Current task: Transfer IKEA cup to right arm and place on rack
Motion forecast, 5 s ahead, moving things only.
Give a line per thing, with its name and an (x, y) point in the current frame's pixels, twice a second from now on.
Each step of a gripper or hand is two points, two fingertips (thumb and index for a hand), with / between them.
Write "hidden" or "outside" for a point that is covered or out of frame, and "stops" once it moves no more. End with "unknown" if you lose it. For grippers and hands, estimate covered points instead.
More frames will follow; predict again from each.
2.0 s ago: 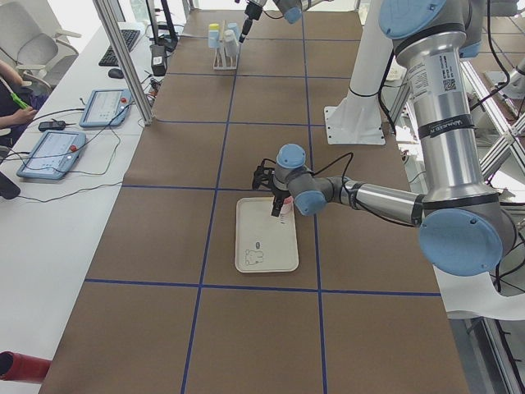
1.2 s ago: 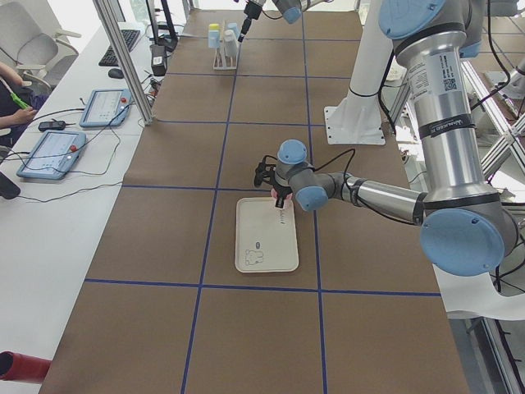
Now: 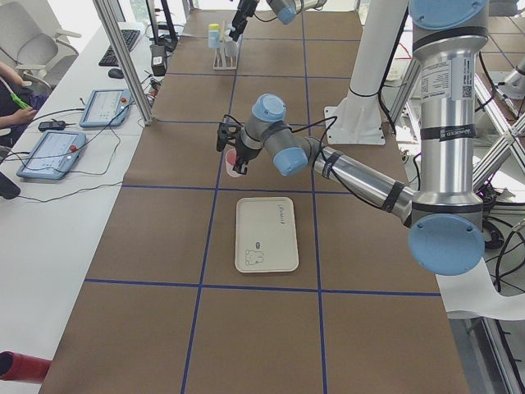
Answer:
pink cup: (234, 163) (222, 135) (211, 108) (209, 89) (213, 76) (221, 69) (229, 62) (234, 59) (236, 57) stops
robot's left gripper: (231, 162)/(231, 161) (218, 128)/(218, 127) (214, 112)/(214, 112) (216, 99)/(216, 99) (221, 83)/(221, 83) (229, 73)/(229, 73) (237, 69)/(237, 68) (242, 67)/(241, 67) (247, 62)/(246, 62) stops
robot's right gripper: (231, 40)/(235, 44) (230, 43)/(235, 52) (231, 40)/(235, 54) (230, 33)/(234, 51) (230, 38)/(234, 57) (229, 43)/(233, 61) stops

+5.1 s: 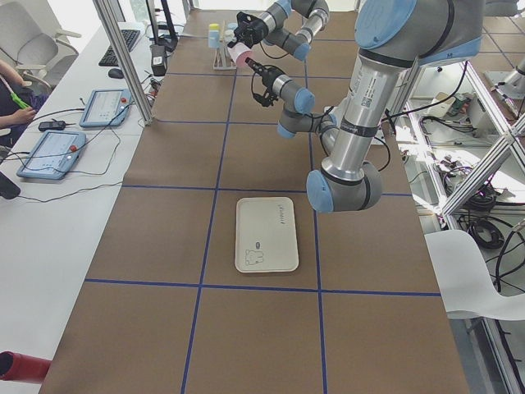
pink cup: (240, 54) (230, 46) (221, 38) (208, 35) (201, 33) (198, 30) (201, 23) (203, 21) (204, 23) (207, 27) (209, 30)
robot's left gripper: (248, 61)/(248, 60) (254, 64)/(245, 56) (255, 67)/(244, 56) (252, 79)/(244, 64) (245, 95)/(237, 74) (246, 119)/(241, 96) (250, 140)/(247, 117) (250, 145)/(247, 122) stops
robot's right gripper: (230, 49)/(234, 63) (230, 49)/(232, 62) (217, 36)/(220, 50) (197, 30)/(201, 39) (193, 35)/(197, 39) (190, 32)/(194, 29) (196, 27)/(199, 20) (197, 26)/(201, 19) (200, 31)/(204, 24) (202, 32)/(206, 25) (203, 34)/(207, 27)

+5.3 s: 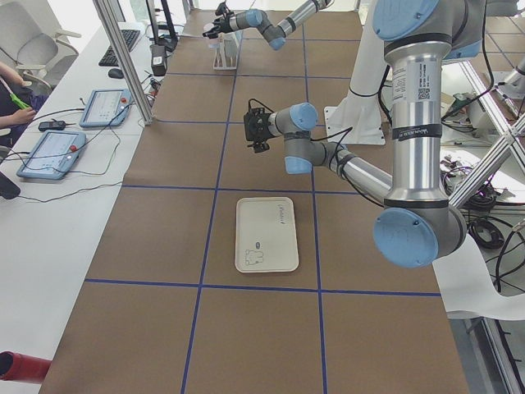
pink cup: (210, 32) (212, 42) (212, 46) stops
person's hand: (30, 108)/(36, 112) (30, 108)/(36, 112) (28, 106)/(35, 110) (24, 102)/(32, 108) (20, 98)/(29, 105) (15, 92)/(24, 99) (11, 87)/(21, 94) outside outside (3, 80)/(5, 87) (4, 80)/(6, 88)
robot's left gripper: (249, 145)/(247, 122) (249, 144)/(247, 121) (249, 142)/(247, 119) (246, 143)/(245, 119) (231, 158)/(235, 135) (216, 184)/(229, 164) (204, 208)/(220, 188) (201, 239)/(216, 216) (211, 273)/(224, 248) (216, 284)/(228, 258) (223, 284)/(234, 257)
robot's right gripper: (204, 36)/(208, 29) (206, 41)/(210, 33) (208, 44)/(212, 34) (204, 32)/(208, 24) (204, 3)/outside (227, 3)/outside (239, 8)/(236, 0) (245, 10)/(243, 2) (251, 8)/(250, 1) (256, 4)/outside (258, 5)/outside

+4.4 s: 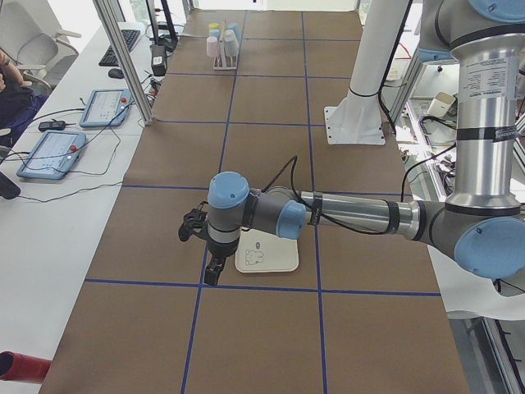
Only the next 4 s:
robot's left gripper: (214, 282)/(227, 256) (222, 286)/(233, 259) (225, 283)/(236, 255) (227, 284)/(237, 257) stops

